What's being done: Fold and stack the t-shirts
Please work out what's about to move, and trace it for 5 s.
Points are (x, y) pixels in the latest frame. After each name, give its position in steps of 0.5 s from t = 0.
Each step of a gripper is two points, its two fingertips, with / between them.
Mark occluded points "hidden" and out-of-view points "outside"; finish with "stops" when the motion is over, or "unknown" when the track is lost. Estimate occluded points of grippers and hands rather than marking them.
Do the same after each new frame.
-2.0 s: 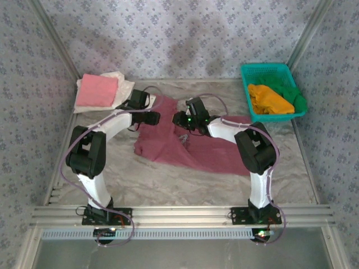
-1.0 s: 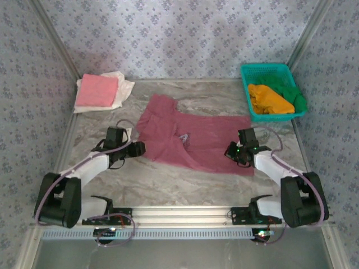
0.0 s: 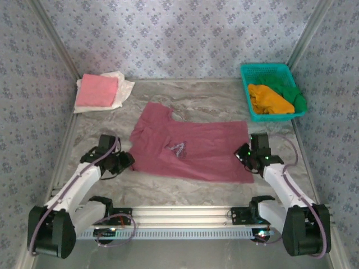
robot's left gripper: (127, 166)/(132, 162) (145, 129)/(146, 129) (140, 156)/(142, 155) (131, 118)/(141, 114) (138, 110)/(151, 108) (146, 110)/(150, 109) (149, 106)/(149, 106) (139, 99)/(148, 98) (142, 107)/(151, 107) (148, 108)/(148, 108) (139, 107)/(139, 107)
robot's right gripper: (237, 153)/(237, 154) (203, 131)/(203, 131) (208, 143)/(208, 144) (207, 127)/(209, 128) (205, 115)/(212, 117) (212, 114)/(219, 117) (229, 114)/(236, 118) stops

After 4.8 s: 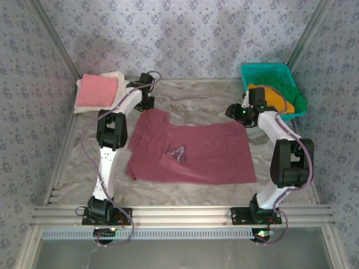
maroon t-shirt: (188, 151) (179, 144) (178, 142) (177, 141) (176, 137) (175, 131) (177, 132) (178, 136) (178, 140) stops
robot's left gripper: (145, 108)/(145, 108) (130, 104)/(130, 104) (128, 97)/(128, 97) (131, 97)/(131, 97) (131, 91)/(131, 91) (131, 85)/(131, 85) (128, 96)/(128, 96) (122, 103)/(122, 103) (117, 122)/(117, 122) (115, 128)/(115, 128) (121, 123)/(133, 121)
robot's right gripper: (228, 113)/(236, 117) (220, 115)/(229, 117) (221, 110)/(230, 113) (221, 109)/(226, 110) (224, 110)/(224, 110) (228, 100)/(228, 100) (228, 103)/(228, 103) (231, 102)/(232, 103) (233, 117)/(234, 117) (233, 125)/(236, 126) (226, 121)/(231, 123)

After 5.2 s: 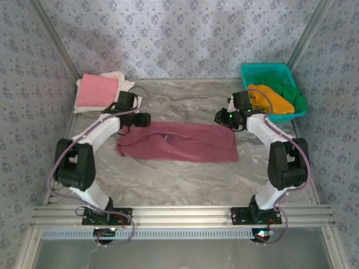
robot's left gripper: (134, 119)/(147, 120) (143, 128)/(143, 128) (143, 127)/(143, 127) (135, 123)/(145, 122) (142, 125)/(142, 125) (140, 134)/(141, 134) (142, 138)/(150, 137) (138, 139)/(149, 136) (146, 141)/(146, 141) (151, 136)/(151, 136) (146, 141)/(153, 139)

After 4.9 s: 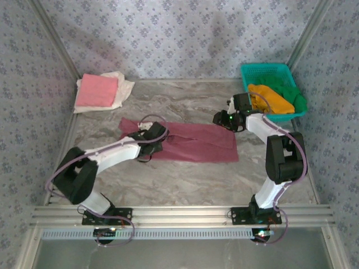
maroon t-shirt: (178, 141) (178, 141) (179, 141) (181, 141) (179, 136) (177, 134) (176, 132) (176, 130) (179, 128) stops
robot's left gripper: (147, 145)/(154, 143) (129, 128)/(129, 128) (132, 145)/(132, 145) (139, 131)/(139, 131) (153, 97)/(153, 97) (138, 99)/(138, 99) (154, 113)/(154, 113) (168, 99)/(168, 99) (142, 104)/(142, 104) (135, 139)/(150, 134) (144, 166)/(155, 160)
robot's right gripper: (214, 121)/(220, 124) (212, 124)/(213, 124) (218, 129)/(219, 129) (223, 139)/(223, 139) (203, 159)/(204, 159) (189, 119)/(190, 119) (185, 122)/(185, 122) (192, 123)/(192, 123) (197, 119)/(198, 119) (196, 148)/(202, 149) (195, 162)/(201, 164)

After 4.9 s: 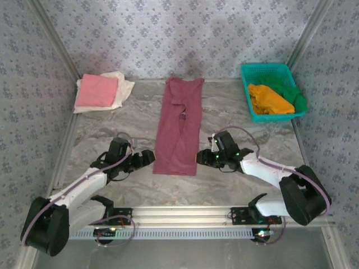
robot's left gripper: (141, 163)/(154, 157) (149, 170)/(160, 165) (149, 171)/(159, 166) (159, 168)/(166, 165) (159, 168)/(165, 166) (159, 168)/(161, 168) (159, 168)/(159, 168) (157, 168)/(157, 168) (161, 185)/(161, 185) (162, 152)/(162, 152) (163, 124)/(163, 124)
robot's right gripper: (197, 160)/(203, 161) (190, 165)/(197, 167) (188, 165)/(195, 168) (191, 162)/(198, 164) (194, 163)/(201, 165) (193, 168)/(200, 170) (189, 169)/(195, 171) (189, 170)/(189, 170) (200, 185)/(200, 185) (201, 150)/(201, 151) (198, 125)/(198, 125)

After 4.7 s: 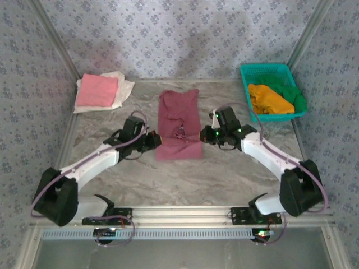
maroon t-shirt: (179, 126) (179, 124) (179, 123) (179, 122) (179, 122) (179, 122) (179, 122) (181, 125) (183, 133) (186, 140) (187, 132)
robot's left gripper: (161, 141)/(161, 141) (159, 117)/(167, 114) (157, 128)/(164, 126) (157, 147)/(164, 145) (155, 150)/(163, 148) (157, 151)/(163, 149) (162, 149)/(163, 149) (162, 152)/(162, 152) (164, 171)/(164, 171) (163, 163)/(163, 163) (167, 143)/(167, 143)
robot's right gripper: (200, 137)/(201, 137) (193, 113)/(198, 114) (193, 133)/(197, 134) (196, 147)/(204, 150) (198, 147)/(206, 151) (195, 148)/(201, 151) (194, 146)/(194, 146) (195, 155)/(195, 155) (199, 173)/(199, 173) (198, 164)/(198, 165) (201, 148)/(201, 148)

